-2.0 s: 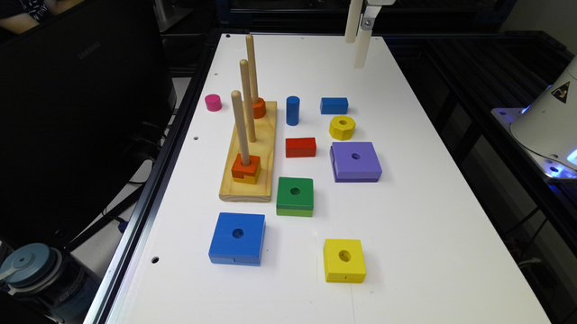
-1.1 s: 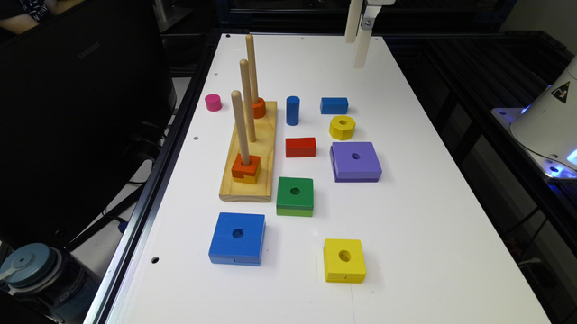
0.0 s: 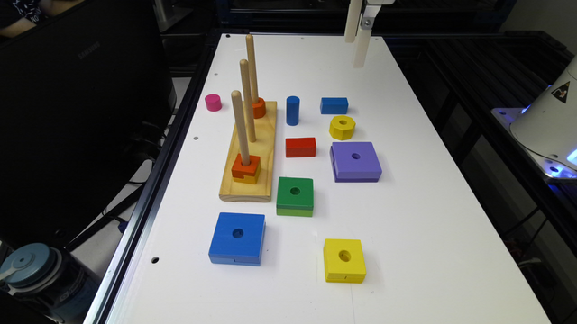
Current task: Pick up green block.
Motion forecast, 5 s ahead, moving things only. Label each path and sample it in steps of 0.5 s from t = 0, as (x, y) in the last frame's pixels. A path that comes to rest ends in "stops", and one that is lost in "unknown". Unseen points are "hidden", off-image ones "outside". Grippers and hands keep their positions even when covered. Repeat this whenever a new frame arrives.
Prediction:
gripper: (352, 43) (338, 47) (322, 58) (312, 71) (312, 92) (304, 113) (297, 116) (292, 135) (291, 149) (290, 163) (290, 170)

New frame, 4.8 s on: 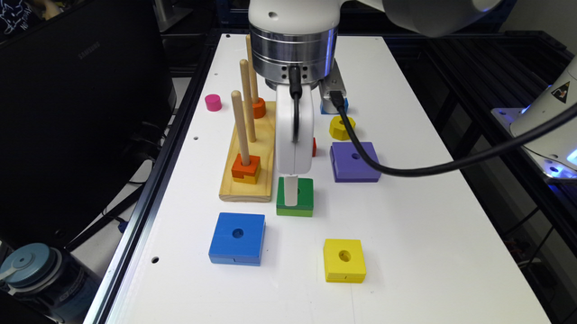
gripper: (290, 169) (290, 178) (290, 179) (288, 190) (288, 195) (287, 194) (288, 195) (288, 195) (288, 195) (286, 191) (285, 188)

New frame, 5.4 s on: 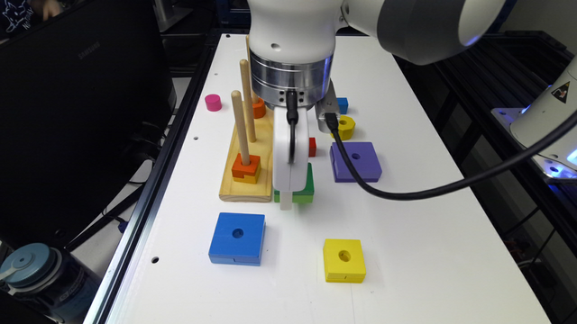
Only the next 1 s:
green square block with hole: (294, 183) (296, 166) (298, 144)
gripper: (286, 180) (287, 161) (290, 141)

